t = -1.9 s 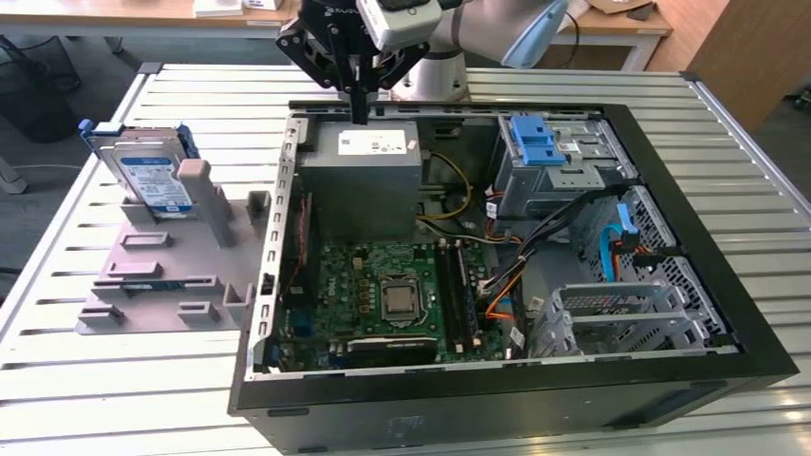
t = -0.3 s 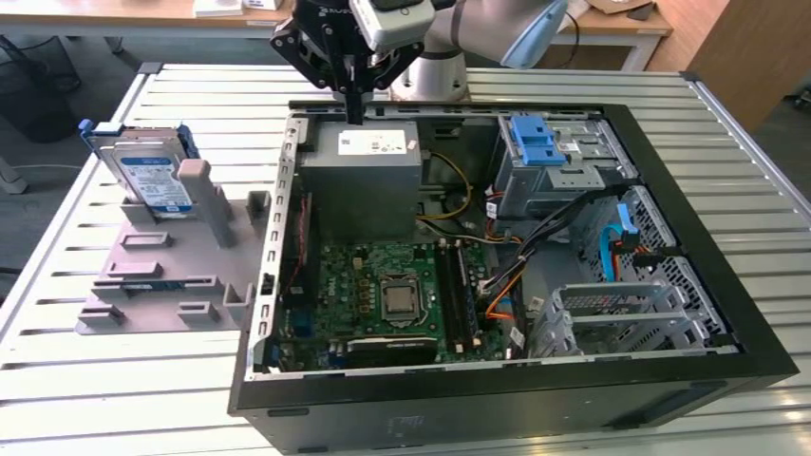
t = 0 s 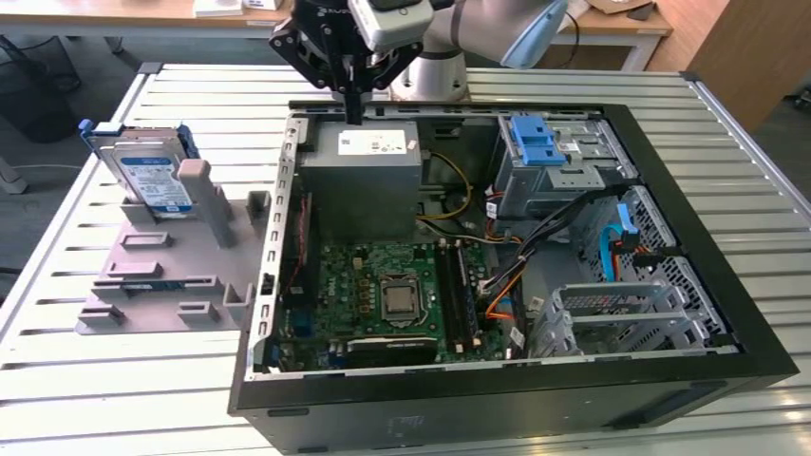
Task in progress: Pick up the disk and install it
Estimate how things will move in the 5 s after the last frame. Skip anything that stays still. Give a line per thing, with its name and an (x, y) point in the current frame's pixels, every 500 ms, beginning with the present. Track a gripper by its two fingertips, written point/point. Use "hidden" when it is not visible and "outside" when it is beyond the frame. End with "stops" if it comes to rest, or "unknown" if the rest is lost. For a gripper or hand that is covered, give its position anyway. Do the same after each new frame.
gripper: (357, 121)/(357, 121) (356, 122)/(355, 122) (355, 122)/(355, 122) (355, 122)/(354, 122) (353, 122)/(353, 122) (348, 121)/(347, 121) (342, 119)/(341, 119) (337, 116)/(337, 116) (332, 115)/(331, 115) stops

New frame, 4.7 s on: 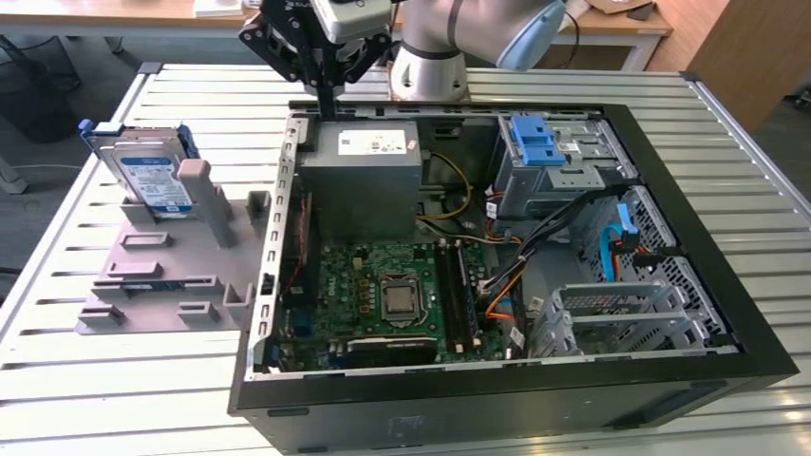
gripper: (332, 115)/(331, 115) (327, 115)/(327, 115) (318, 116)/(318, 116) (311, 115)/(310, 115) (306, 111)/(305, 111) (305, 111)/(304, 111) (304, 111)/(304, 111) (302, 111)/(301, 111) (296, 111)/(296, 111) (291, 109)/(291, 108) (278, 107)/(277, 107)

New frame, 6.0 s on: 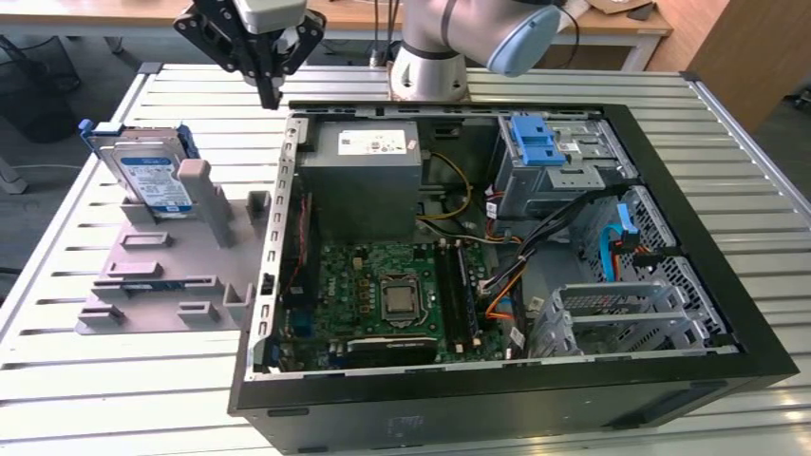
gripper: (276, 107)/(275, 107) (270, 107)/(269, 107) (263, 106)/(263, 106) (257, 106)/(256, 106) (251, 104)/(251, 104) (245, 101)/(245, 101) (243, 101)/(243, 101) (243, 101)/(242, 101) (239, 101)/(238, 101) (233, 101)/(232, 101) (227, 101)/(226, 101)

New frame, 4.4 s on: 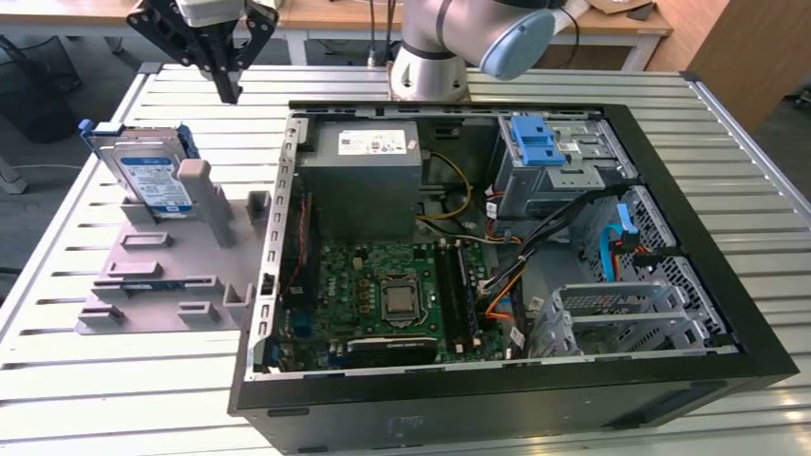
gripper: (234, 101)/(233, 101) (228, 101)/(227, 101) (223, 101)/(222, 101) (218, 101)/(218, 101) (214, 101)/(213, 101) (208, 100)/(208, 100) (201, 101)/(201, 101) (194, 101)/(193, 101) (189, 103)/(189, 103) stops

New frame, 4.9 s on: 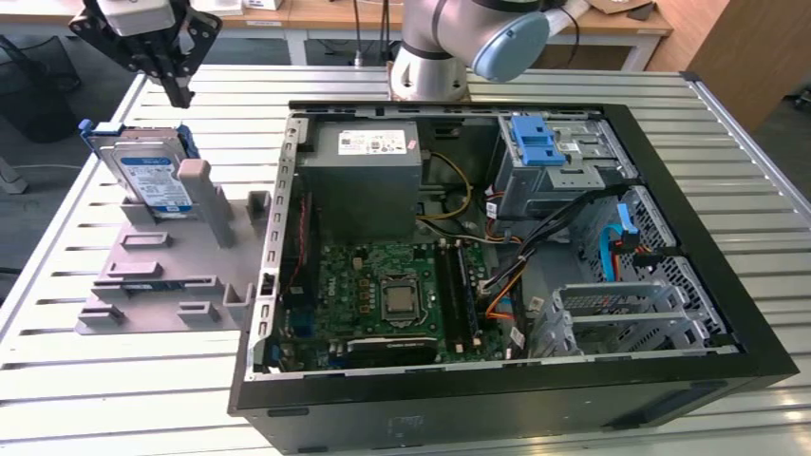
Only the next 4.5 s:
gripper: (186, 106)/(185, 106) (186, 106)/(185, 106) (181, 107)/(180, 107) (173, 109)/(173, 109) (166, 110)/(165, 110) (158, 111)/(157, 111) (148, 111)/(147, 111) (138, 112)/(137, 112) (128, 112)/(127, 112) (119, 113)/(118, 113)

